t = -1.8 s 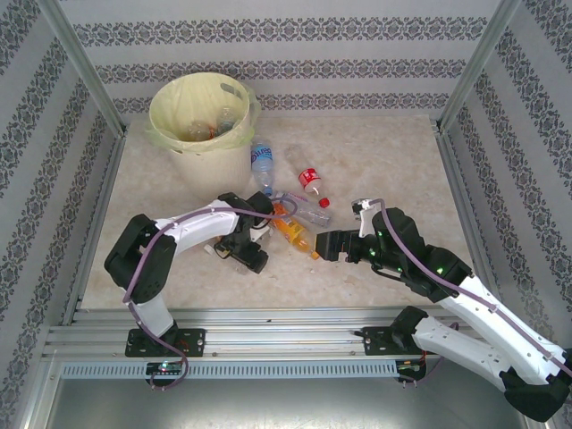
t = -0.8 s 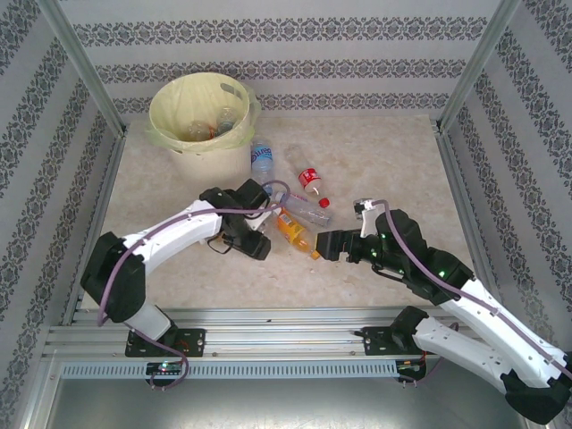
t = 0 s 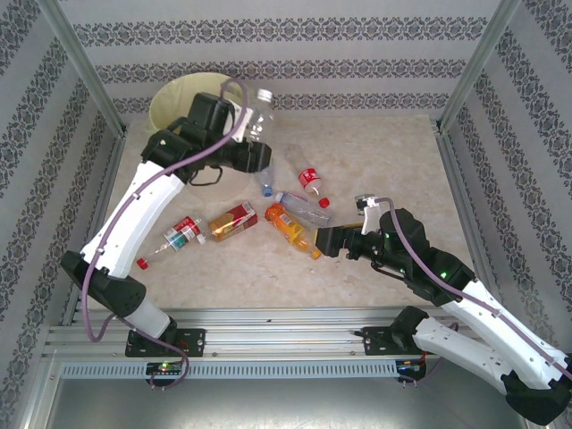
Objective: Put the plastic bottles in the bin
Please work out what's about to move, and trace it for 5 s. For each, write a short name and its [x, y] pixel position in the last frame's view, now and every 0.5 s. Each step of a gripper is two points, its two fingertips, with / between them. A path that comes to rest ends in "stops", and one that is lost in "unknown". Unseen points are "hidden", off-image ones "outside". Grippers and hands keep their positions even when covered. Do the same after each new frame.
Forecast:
clear bottle with white cap: [256, 128] [214, 87] [211, 97] [214, 126] [215, 132] stops
clear bottle with white cap: [304, 209] [304, 209] [304, 209] [304, 209] [304, 209] [304, 209] [304, 209] [304, 208] [305, 204] [306, 198] [305, 198]
robot's left gripper: [248, 151]/[267, 156] [207, 113]/[227, 112] [200, 124]/[222, 122] [194, 120]/[227, 116] [198, 117]/[234, 121] [237, 197]/[266, 205] [248, 221]/[275, 226] [253, 225]/[279, 230] [254, 226]/[280, 230] [254, 227]/[280, 228] [267, 219]/[290, 214]
robot's right gripper: [316, 232]/[341, 229] [318, 230]/[343, 227] [319, 233]/[346, 232] [320, 238]/[348, 234] [315, 231]/[342, 221] [317, 223]/[338, 214] [312, 216]/[330, 207] [313, 219]/[330, 210] [311, 223]/[328, 214] stops

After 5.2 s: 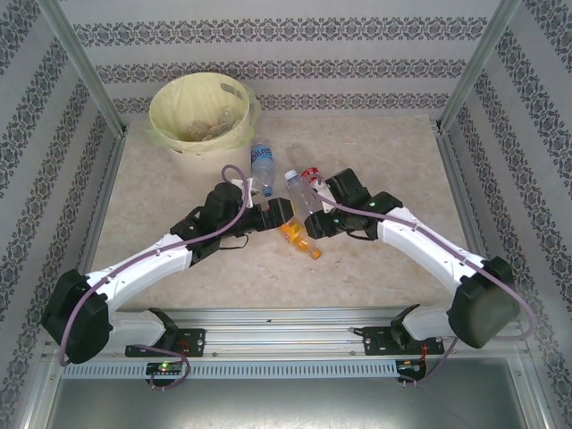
clear bottle with white cap: [304, 199] [290, 207] [284, 203] [268, 171] [234, 122] [197, 99] [203, 123] [198, 132] stops
robot's left gripper: [272, 214]/[293, 208] [280, 201]/[295, 195] [279, 199]/[289, 195] [264, 169]/[274, 166] [212, 94]/[226, 89] [175, 86]/[189, 76] [175, 103]/[199, 89] [171, 104]/[201, 94] [169, 160]/[201, 161] [224, 210]/[249, 211] [245, 219]/[267, 215]
robot's right gripper: [310, 227]/[323, 223] [293, 240]/[306, 235] [287, 240]/[304, 235] [288, 229]/[313, 221] [295, 216]/[320, 209] [297, 212]/[324, 206] [301, 212]/[329, 205] [305, 217]/[333, 211] [302, 222]/[330, 217] [314, 214]/[338, 213] [318, 198]/[337, 199]

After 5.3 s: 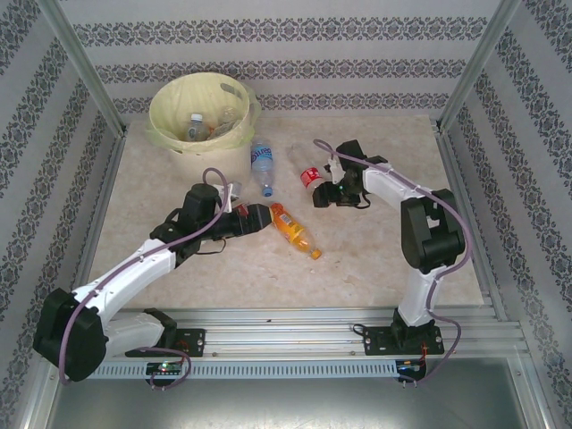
clear cola bottle with red label: [308, 173] [308, 173] [309, 173] [309, 177] [304, 187] [288, 205] [285, 206] [279, 177] [242, 121] [199, 86] [187, 91]
robot's left gripper: [251, 222]/[272, 216] [257, 223]/[276, 217] [262, 225]/[281, 218] [261, 224]/[281, 217] [263, 213]/[282, 205] [271, 204]/[288, 197] [279, 199]/[287, 195] [277, 168]/[287, 166] [230, 102]/[246, 100] [173, 73]/[188, 65] [176, 86]/[191, 78]
robot's right gripper: [318, 204]/[337, 203] [319, 202]/[335, 201] [321, 202]/[332, 202] [324, 208]/[332, 208] [312, 226]/[319, 226] [301, 247]/[308, 246] [298, 251]/[304, 249] [292, 239]/[314, 235] [305, 218]/[330, 214] [308, 219]/[334, 216] [311, 223]/[338, 221]

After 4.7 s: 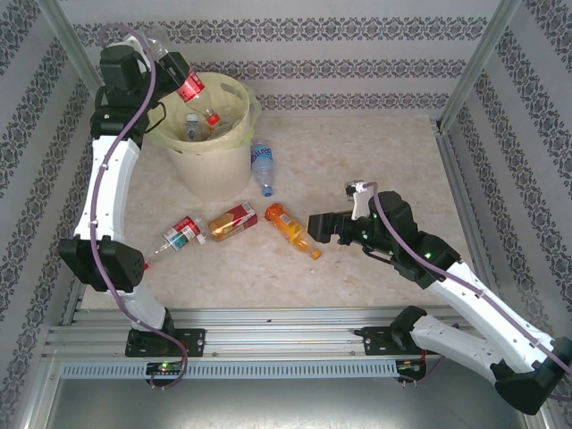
clear cola bottle with red label: [183, 78] [189, 99] [195, 121] [195, 126] stops
water bottle with blue label: [262, 164] [262, 164] [262, 164] [262, 164] [262, 164] [262, 164] [263, 164] [279, 168] [299, 173] [305, 182] [296, 201]
robot's left gripper: [166, 69]/[180, 61] [182, 101]/[198, 94] [179, 105]/[207, 98] [172, 124]/[203, 125] [213, 204]/[237, 206] [218, 220]/[240, 218] [221, 220]/[244, 218] [227, 221]/[250, 218] [238, 222]/[258, 214] [265, 214]/[282, 203] [282, 197]/[295, 185]
robot's right gripper: [308, 219]/[334, 216] [309, 228]/[337, 226] [305, 236]/[330, 233] [282, 205]/[303, 206] [265, 190]/[282, 193] [259, 192]/[276, 195] [262, 192]/[276, 195] [268, 191]/[276, 193] [298, 199]/[306, 201] [311, 215]/[319, 215] [305, 239]/[313, 238]

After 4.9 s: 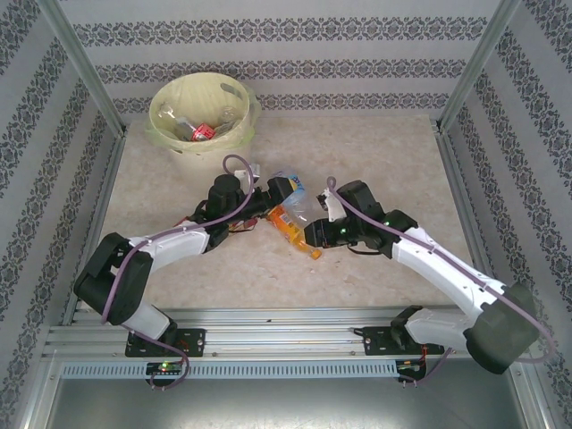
water bottle with blue label: [296, 199] [296, 206] [298, 184] [245, 123] [208, 85] [209, 99] [210, 110] stops
robot's left gripper: [282, 198]/[295, 186] [286, 194]/[293, 185] [287, 166]/[298, 161] [240, 99]/[258, 96] [179, 62]/[198, 53] [181, 88]/[198, 74] [180, 91]/[204, 70] [188, 110]/[212, 97] [225, 206]/[251, 198] [223, 242]/[247, 230] [234, 231]/[253, 220]
robot's right gripper: [305, 236]/[313, 236] [304, 245]/[312, 244] [302, 237]/[327, 234] [310, 193]/[334, 189] [314, 188]/[338, 185] [317, 189]/[341, 187] [310, 205]/[337, 203] [301, 233]/[325, 228] [300, 255]/[321, 249] [304, 259]/[323, 252] [308, 260]/[317, 256]

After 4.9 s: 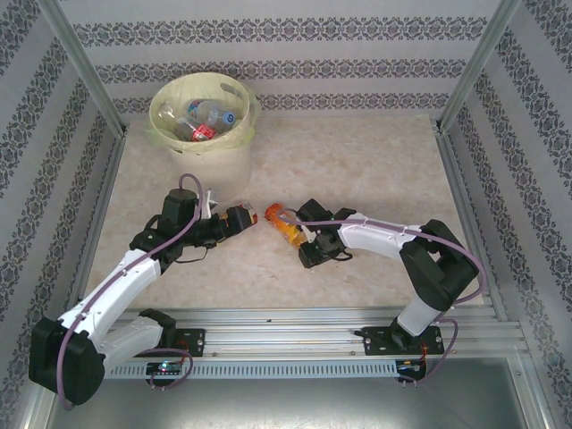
orange drink bottle: [291, 230] [288, 222] [286, 216] [282, 216] [282, 209] [269, 164] [236, 107] [187, 79] [189, 109] [181, 128] [179, 127]
robot's left gripper: [233, 231]/[253, 220] [244, 229]/[262, 218] [258, 222]/[276, 211] [270, 211]/[281, 203] [273, 204]/[281, 199] [269, 164]/[280, 161] [222, 103]/[236, 100] [169, 74]/[184, 66] [173, 110]/[190, 100] [156, 116]/[186, 101] [158, 156]/[187, 151]
robot's right gripper: [307, 261]/[319, 256] [305, 255]/[313, 252] [298, 252]/[305, 249] [293, 252]/[301, 250] [293, 249]/[301, 246] [287, 230]/[313, 221] [299, 199]/[325, 189] [301, 201]/[328, 190] [301, 205]/[328, 195] [301, 211]/[327, 201] [297, 212]/[324, 203]

